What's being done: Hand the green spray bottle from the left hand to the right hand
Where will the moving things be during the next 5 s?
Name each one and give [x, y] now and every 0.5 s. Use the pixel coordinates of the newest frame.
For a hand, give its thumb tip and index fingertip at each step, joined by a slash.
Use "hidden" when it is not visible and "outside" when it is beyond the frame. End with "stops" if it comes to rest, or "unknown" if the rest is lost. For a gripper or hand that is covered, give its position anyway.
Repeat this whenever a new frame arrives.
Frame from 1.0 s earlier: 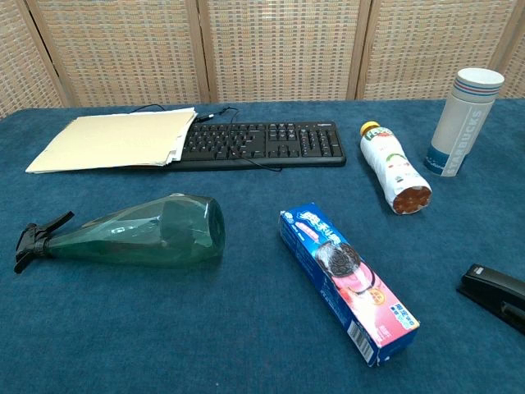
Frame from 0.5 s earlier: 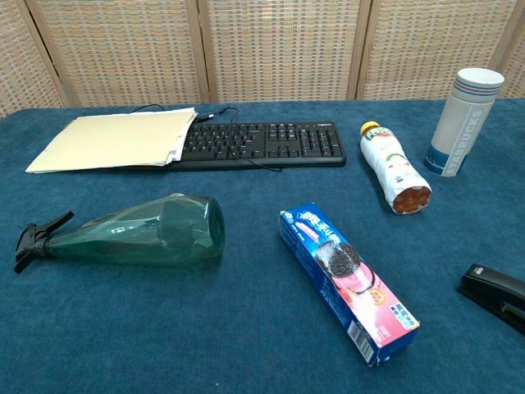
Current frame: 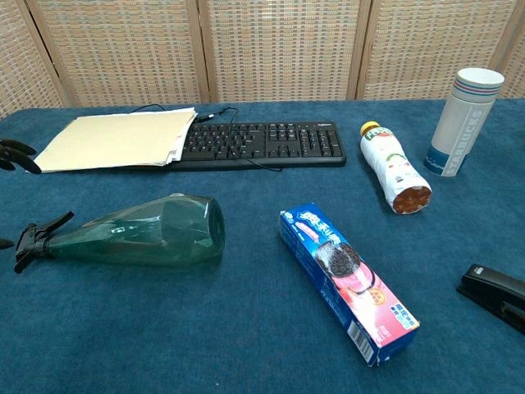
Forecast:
green spray bottle: [135, 233] [135, 233] [135, 220] [143, 185] [264, 130] [417, 117] [430, 112] [434, 111] [427, 112] [420, 109] [417, 112]
left robot hand: [12, 244]/[39, 172] [72, 263]/[84, 215] [84, 250]/[91, 214] [87, 209]/[91, 174] [198, 156]/[200, 118] [336, 150]/[330, 112] [353, 148]/[343, 113] [359, 147]/[347, 113] [352, 146]/[338, 112] [346, 145]/[335, 105] [340, 119]/[325, 32]
right robot hand: outside outside outside outside outside [523, 127]/[473, 22] [511, 145]/[447, 40] [467, 157]/[403, 58] [454, 156]/[398, 75] [446, 152]/[402, 85] [445, 154]/[403, 88]

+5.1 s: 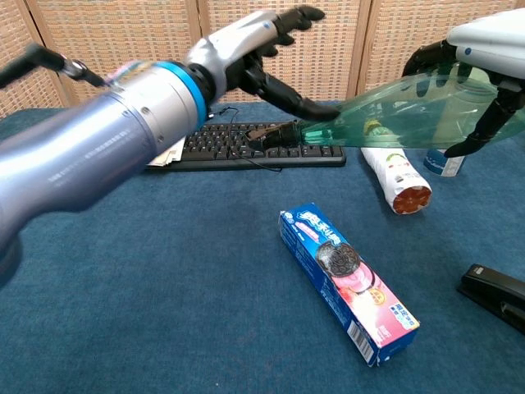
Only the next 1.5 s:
green spray bottle: [417, 113] [409, 135] [318, 125] [253, 127]
left robot hand: [339, 112]/[323, 14] [171, 22]/[152, 0] outside outside
right robot hand: [445, 154]/[403, 89] [437, 174]/[395, 108] [346, 179]/[330, 112] [272, 180]/[277, 125]

